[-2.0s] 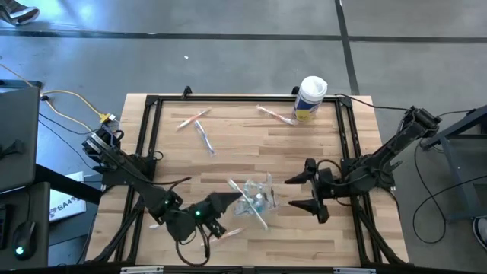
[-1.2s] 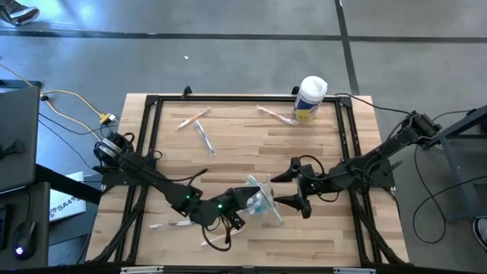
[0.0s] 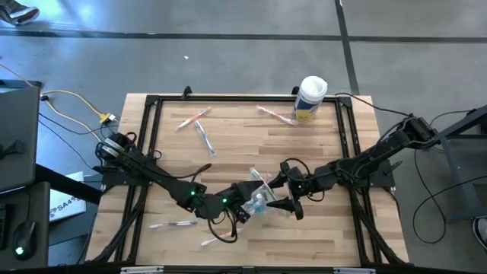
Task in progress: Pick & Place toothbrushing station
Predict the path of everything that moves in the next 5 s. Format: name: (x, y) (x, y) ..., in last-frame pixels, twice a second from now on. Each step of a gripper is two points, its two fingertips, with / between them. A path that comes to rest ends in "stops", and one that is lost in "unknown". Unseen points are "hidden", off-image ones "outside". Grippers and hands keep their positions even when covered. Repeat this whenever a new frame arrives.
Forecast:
green wrapped toothbrush: (269, 191) (269, 193) (268, 193) (268, 192) (267, 192) (270, 191) (285, 188) (297, 189) (299, 190) (287, 189) (273, 193)
robot's left gripper: (263, 182)/(263, 182) (264, 182)/(264, 182) (265, 185)/(265, 185) (267, 187)/(266, 188) (266, 186)/(265, 188) (264, 187)/(263, 192) (235, 177)/(241, 188) (229, 157)/(234, 169) (209, 154)/(213, 167) (210, 163)/(213, 174) (211, 163)/(214, 175)
robot's right gripper: (266, 204)/(263, 189) (266, 201)/(263, 193) (264, 196)/(264, 195) (264, 196)/(264, 195) (264, 196)/(264, 195) (265, 195)/(265, 194) (283, 188)/(283, 187) (301, 185)/(301, 184) (298, 197)/(297, 196) (286, 196)/(285, 195) (271, 195)/(270, 194)

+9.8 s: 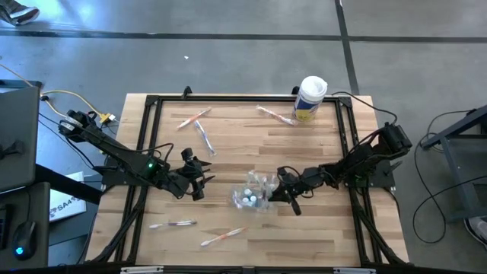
robot's right gripper: (268, 199)/(268, 199) (269, 201)/(268, 199) (269, 201)/(268, 197) (274, 201)/(272, 194) (286, 208)/(282, 198) (293, 182)/(294, 173) (289, 141)/(292, 133) (278, 112)/(283, 105) (272, 111)/(276, 104) (272, 115)/(276, 109) (273, 120)/(277, 114)

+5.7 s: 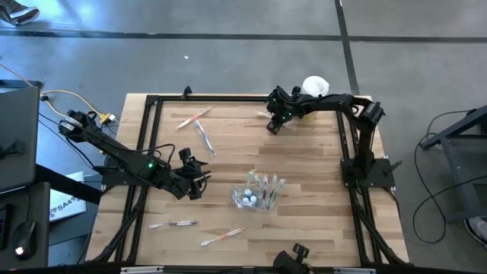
pink wrapped toothbrush: (276, 120) (279, 117) (281, 121) (276, 162) (269, 179) (261, 183) (254, 185) (252, 181) (252, 181) (247, 182) (231, 180)
robot's left gripper: (208, 164)/(211, 175) (208, 164)/(211, 175) (213, 168)/(215, 180) (225, 178)/(224, 192) (231, 184)/(230, 200) (245, 177)/(246, 193) (250, 183)/(248, 199) (251, 178)/(250, 193) (251, 185)/(251, 186) (247, 183)/(247, 184) (224, 172)/(225, 173)
robot's right gripper: (277, 122)/(278, 121) (276, 120)/(276, 120) (277, 114)/(277, 114) (278, 156)/(278, 155) (259, 189)/(259, 188) (255, 188)/(255, 187) (255, 186)/(255, 186) (252, 182)/(252, 181) (253, 182)/(253, 181) (259, 178)/(263, 164) (271, 194)/(275, 177)

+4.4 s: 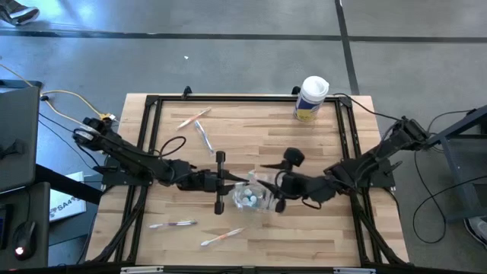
pink wrapped toothbrush: (250, 182) (233, 180) (229, 182) (233, 184) (234, 185) (236, 187) stops
robot's left gripper: (250, 184)/(250, 184) (224, 172)/(224, 173) (230, 174)/(230, 175) (232, 176)/(233, 176) (235, 178)/(235, 178) (236, 179)/(237, 182) (237, 177)/(240, 186) (240, 174)/(244, 186) (235, 169)/(239, 182) (205, 170)/(209, 183) (201, 201)/(203, 216)
robot's right gripper: (256, 180)/(259, 167) (270, 192)/(275, 175) (271, 195)/(276, 178) stops

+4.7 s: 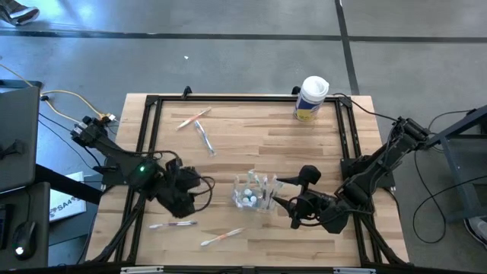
orange wrapped toothbrush: (222, 237) (222, 237) (222, 237) (222, 237) (222, 237) (222, 237) (221, 238) (219, 238) (224, 224) (228, 211) (231, 196)
robot's left gripper: (194, 180)/(198, 193) (205, 215)/(204, 229) (210, 227)/(208, 241) (212, 229)/(211, 243) (216, 233)/(216, 246) (216, 233)/(218, 245) (214, 237)/(215, 241) (201, 239)/(201, 239) (190, 220)/(190, 221) (209, 206)/(209, 207) (224, 185)/(224, 185)
robot's right gripper: (273, 197)/(277, 180) (273, 196)/(277, 180) (273, 196)/(277, 180) (273, 196)/(277, 180) (277, 214)/(278, 196) (278, 222)/(278, 203) (278, 224)/(277, 206) (279, 227)/(277, 209) (281, 231)/(278, 212) (283, 234)/(280, 215) (283, 235)/(280, 216)

